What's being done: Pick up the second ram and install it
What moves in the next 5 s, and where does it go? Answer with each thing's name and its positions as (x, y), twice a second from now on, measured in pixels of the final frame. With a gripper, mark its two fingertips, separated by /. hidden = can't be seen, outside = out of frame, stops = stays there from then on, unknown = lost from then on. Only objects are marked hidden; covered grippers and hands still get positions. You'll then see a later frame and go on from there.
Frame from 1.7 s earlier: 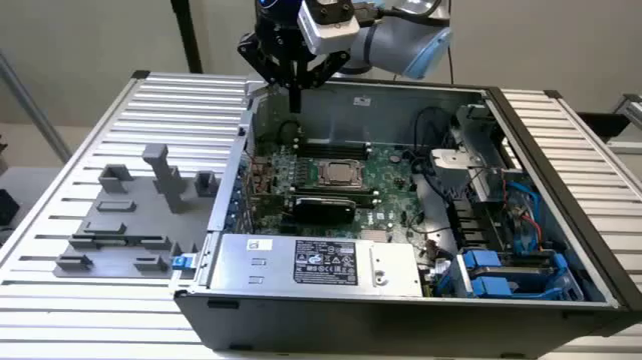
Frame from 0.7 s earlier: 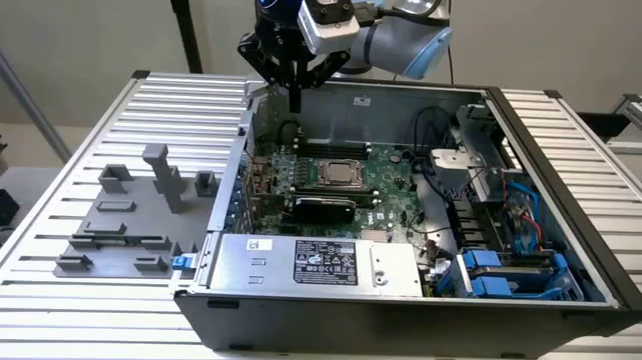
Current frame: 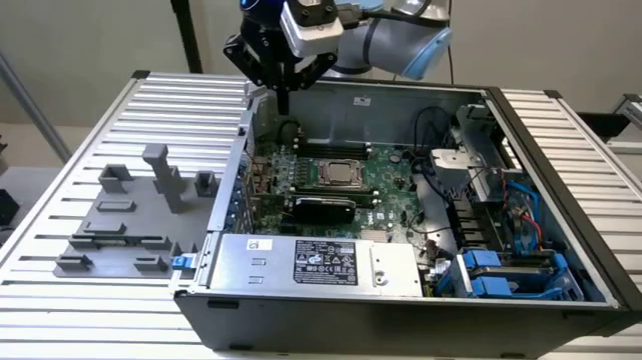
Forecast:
black robot gripper: (280, 114)/(286, 114) (262, 117)/(268, 117) (243, 120)/(250, 120) (224, 123)/(231, 123) (205, 125)/(212, 125) (185, 128)/(192, 127) (165, 131)/(172, 130) (145, 133)/(153, 132) (125, 137)/(133, 135) (105, 140)/(114, 138) (85, 143)/(94, 141)

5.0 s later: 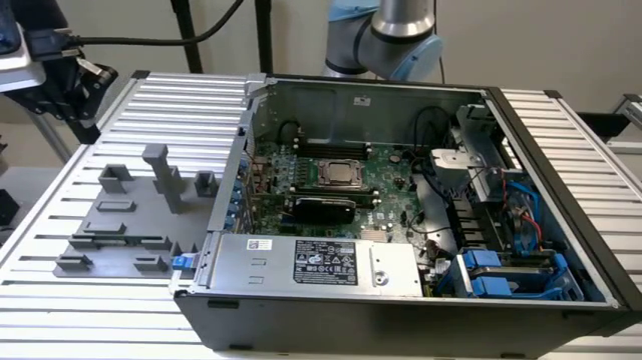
black robot gripper: (85, 143)/(94, 141) (77, 146)/(86, 144) (70, 150)/(79, 147) (62, 153)/(71, 150) stops

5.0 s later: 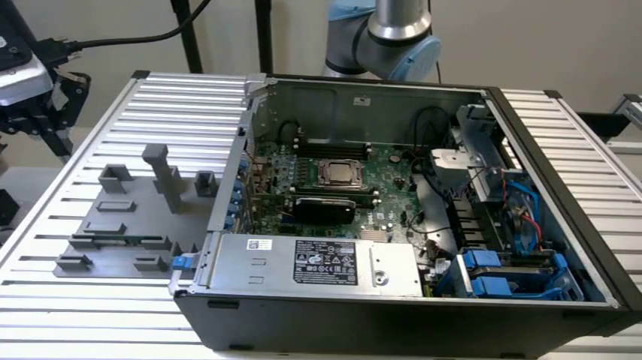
black robot gripper: (60, 155)/(68, 153) (61, 156)/(68, 154) (62, 158)/(69, 155) (63, 159)/(70, 156) (65, 160)/(72, 157) (67, 162)/(74, 158) (69, 163)/(76, 160) (72, 165)/(78, 161) (74, 167)/(80, 162) stops

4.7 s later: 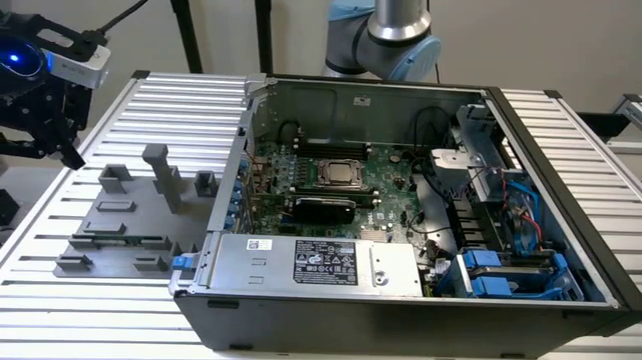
black robot gripper: (75, 169)/(82, 164) (76, 171)/(83, 166) (78, 172)/(85, 167) (79, 174)/(86, 169) (81, 176)/(87, 171) (83, 178)/(89, 173) (87, 180)/(92, 175) (87, 186)/(95, 174) (88, 193)/(98, 173) (90, 197)/(100, 177) (93, 201)/(103, 181)

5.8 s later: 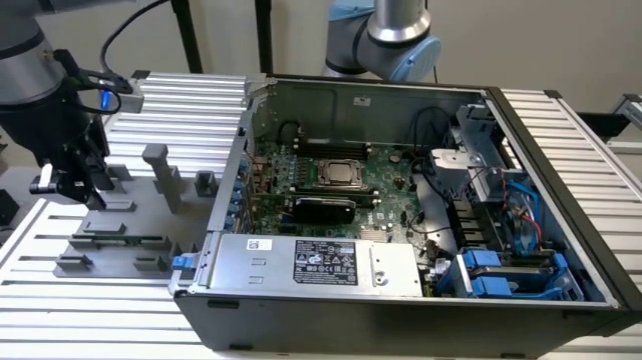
black robot gripper: (97, 208)/(106, 188) (101, 214)/(110, 194) (103, 220)/(112, 199) (105, 223)/(114, 203) (107, 227)/(117, 207) (109, 231)/(119, 211) (111, 235)/(121, 215) (114, 239)/(123, 219) (114, 241)/(124, 221) stops

